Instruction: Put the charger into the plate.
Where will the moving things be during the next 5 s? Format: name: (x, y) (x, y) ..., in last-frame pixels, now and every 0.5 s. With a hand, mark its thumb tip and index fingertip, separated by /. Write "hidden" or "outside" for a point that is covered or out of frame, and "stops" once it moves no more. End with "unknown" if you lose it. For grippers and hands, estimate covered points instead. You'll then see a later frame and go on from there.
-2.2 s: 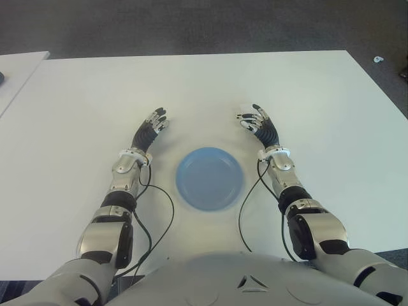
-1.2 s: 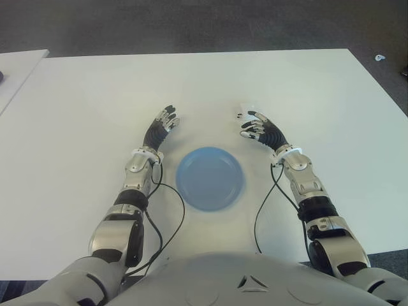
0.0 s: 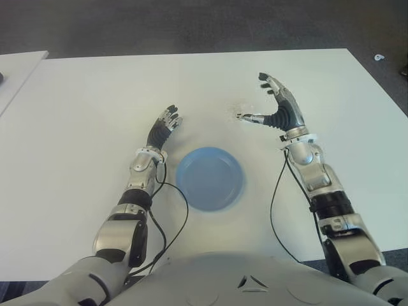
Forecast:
white charger: (250, 112) (250, 112) (250, 112) (251, 112) (252, 112) (253, 112) (257, 116) (260, 123) (264, 131) (268, 136) (270, 137)
right robot hand: (242, 117)/(259, 74) (239, 125)/(250, 83) (237, 132)/(244, 99) (236, 134)/(241, 107) (237, 126)/(242, 102) (239, 123)/(244, 100) (248, 130)/(250, 106) (255, 139)/(255, 114) (259, 147)/(260, 121) (262, 152)/(265, 125) (264, 148)/(275, 116)

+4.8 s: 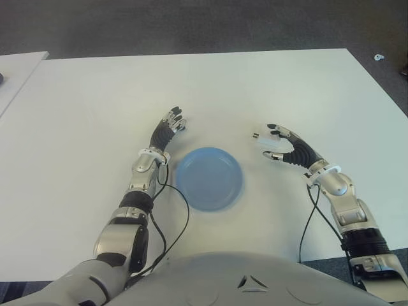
right robot hand: (263, 154)/(267, 126) (267, 137)/(287, 100) (269, 128)/(297, 83) (267, 126)/(296, 80) (259, 131)/(273, 99) (257, 137)/(263, 112) (257, 143)/(260, 122) (258, 143)/(260, 124) (258, 144)/(260, 124) (258, 148)/(261, 126) (258, 153)/(262, 128)

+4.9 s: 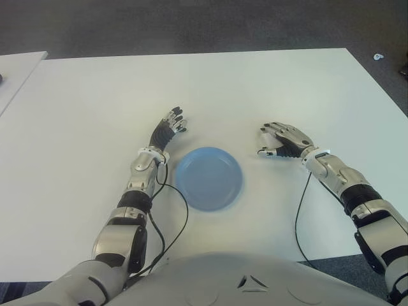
white charger: (273, 140) (273, 141) (276, 142) (277, 142) (278, 142) (279, 142) (280, 141) (282, 140) (282, 140) (275, 137) (252, 138)
right robot hand: (258, 152)/(261, 128) (258, 156)/(262, 129) (261, 158)/(266, 128) (262, 158)/(267, 127) (263, 159)/(268, 126) (264, 158)/(269, 127) (265, 156)/(273, 130) (265, 153)/(275, 131) (266, 153)/(275, 131) (259, 152)/(265, 126) (235, 157)/(241, 124)

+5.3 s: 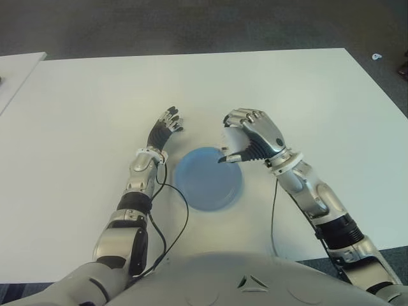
white charger: (237, 140) (219, 149) (210, 155) (203, 160) stops
right robot hand: (218, 161)/(224, 124) (203, 171)/(209, 132) (195, 176)/(201, 140) (188, 180)/(196, 147) (192, 176)/(197, 140) (196, 172)/(199, 134) (206, 163)/(210, 123) (222, 145)/(235, 106) (238, 133)/(254, 106) stops

